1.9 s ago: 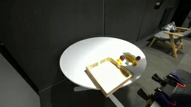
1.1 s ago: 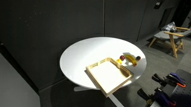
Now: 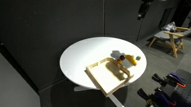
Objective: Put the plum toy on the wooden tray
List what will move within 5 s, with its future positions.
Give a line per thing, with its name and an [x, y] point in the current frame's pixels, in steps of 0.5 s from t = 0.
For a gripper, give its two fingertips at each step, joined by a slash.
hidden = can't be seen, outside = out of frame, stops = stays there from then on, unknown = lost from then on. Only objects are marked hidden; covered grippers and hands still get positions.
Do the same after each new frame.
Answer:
gripper: [143, 18]/[140, 20] [141, 26]/[137, 29] [137, 31]/[134, 34] [135, 34]/[131, 38] [135, 35]/[131, 38] [134, 36]/[131, 39] [132, 40]/[128, 43] [129, 45]/[125, 48] [127, 48]/[123, 52] [126, 50]/[122, 54] [125, 53]/[121, 56]

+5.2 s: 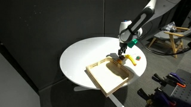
dark red plum toy: [122, 58] [122, 58] [122, 58] [122, 57] [123, 55] [123, 52] [120, 52] [117, 55] [112, 62] [102, 68] [93, 69]
gripper: [124, 53]/[121, 57] [124, 54]/[121, 58] [124, 55]/[121, 58] [123, 55]/[121, 58] [124, 53]/[122, 56] [124, 49]/[122, 52] [121, 50]/[119, 53] [117, 53]/[116, 56] [117, 55]/[115, 60] [118, 54]/[116, 60] [123, 49]/[118, 55]

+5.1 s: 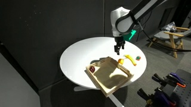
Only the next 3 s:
orange fruit toy: [121, 62] [123, 61] stops
gripper: [123, 49]/[119, 54] [130, 44]/[125, 49] [137, 43]/[131, 48] [142, 43]/[137, 48] [146, 43]/[142, 49] [145, 43]/[141, 48] [144, 41]/[139, 45]

